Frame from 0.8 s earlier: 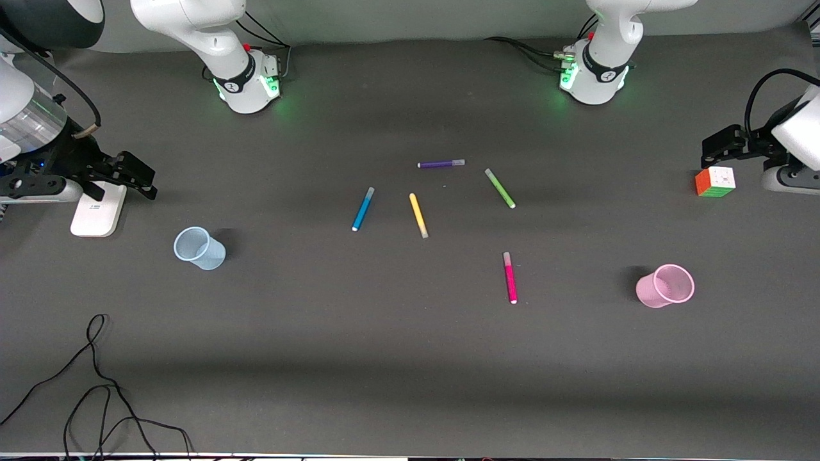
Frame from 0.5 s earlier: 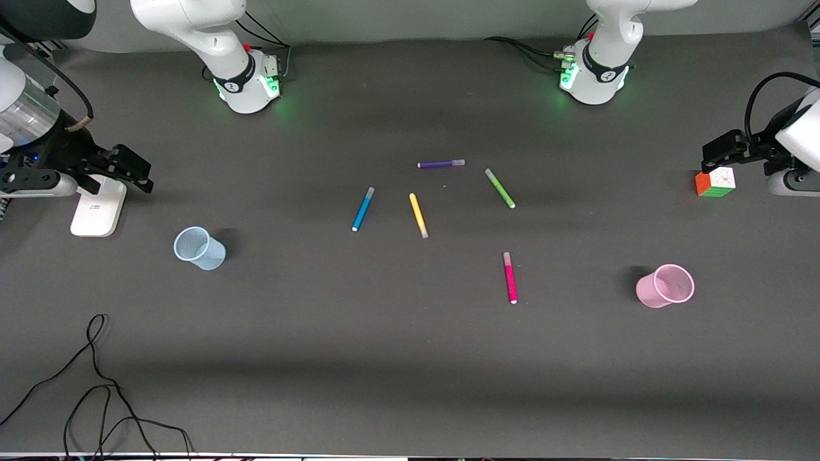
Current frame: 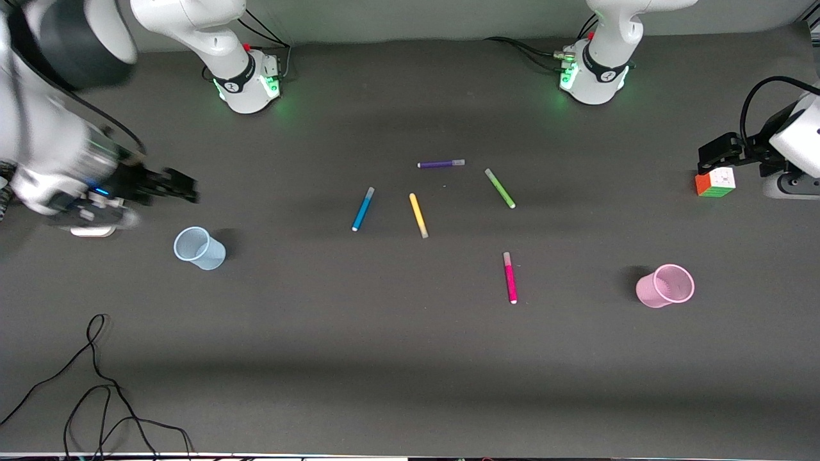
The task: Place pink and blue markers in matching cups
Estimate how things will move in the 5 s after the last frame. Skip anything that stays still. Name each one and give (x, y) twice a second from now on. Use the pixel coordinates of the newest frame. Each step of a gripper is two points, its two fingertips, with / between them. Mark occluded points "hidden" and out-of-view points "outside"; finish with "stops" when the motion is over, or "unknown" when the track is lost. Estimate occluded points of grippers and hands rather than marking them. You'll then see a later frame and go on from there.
blue marker: (363, 209) (363, 209) (363, 209) (363, 209) (365, 211) (368, 214) (329, 214) (259, 220) (184, 229) (178, 245) (183, 250)
pink marker: (510, 278) (510, 278) (510, 278) (510, 278) (510, 278) (510, 278) (510, 278) hidden hidden (639, 233) (727, 217)
robot's left gripper: (701, 171)/(758, 172) (630, 180)/(682, 180) (528, 211)/(576, 209) (517, 238)/(561, 236) (499, 260)/(535, 260) (490, 262)/(524, 263) (495, 262)/(517, 262) (502, 263)/(509, 263) (512, 259)/(519, 259) (612, 217)/(620, 218) (732, 194)/(740, 195)
robot's right gripper: (151, 201)/(195, 199) (269, 205)/(305, 211) (324, 224)/(352, 240) (345, 219)/(371, 235) (358, 218)/(368, 224) (359, 222)/(364, 225) (328, 220)/(333, 223) (243, 231)/(250, 234) (170, 235)/(177, 236) (168, 249)/(175, 249) (168, 256)/(175, 256)

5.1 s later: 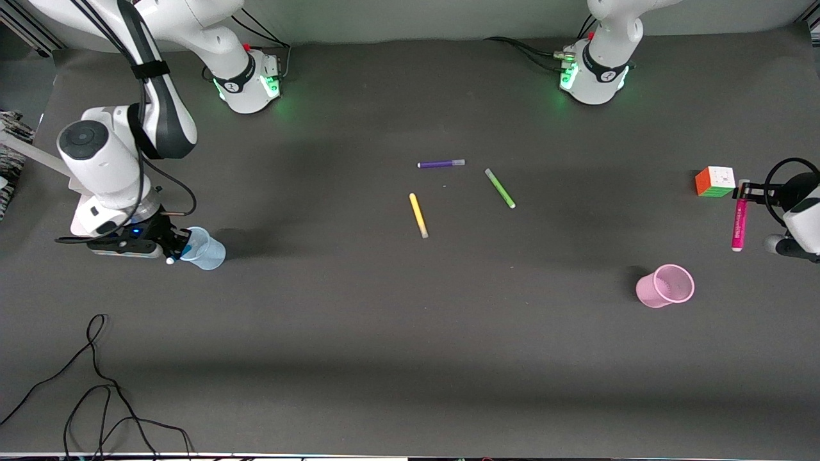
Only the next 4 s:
pink marker: (739, 215) (715, 233) (691, 252) (670, 270) (668, 279) stops
robot's left gripper: (735, 194)/(744, 195) (706, 218)/(714, 219) (685, 239)/(692, 240) (673, 248)/(682, 249) (669, 251)/(702, 256) (718, 243)/(770, 250) (713, 195)/(769, 202) (692, 179)/(748, 186) (690, 179)/(745, 186)
robot's right gripper: (170, 256)/(177, 256) (164, 252)/(190, 254) (132, 231)/(174, 235) (121, 213)/(169, 215) (115, 195)/(163, 195) (113, 179)/(163, 178) (114, 179)/(162, 178) (110, 175)/(158, 174) (113, 168)/(160, 168)

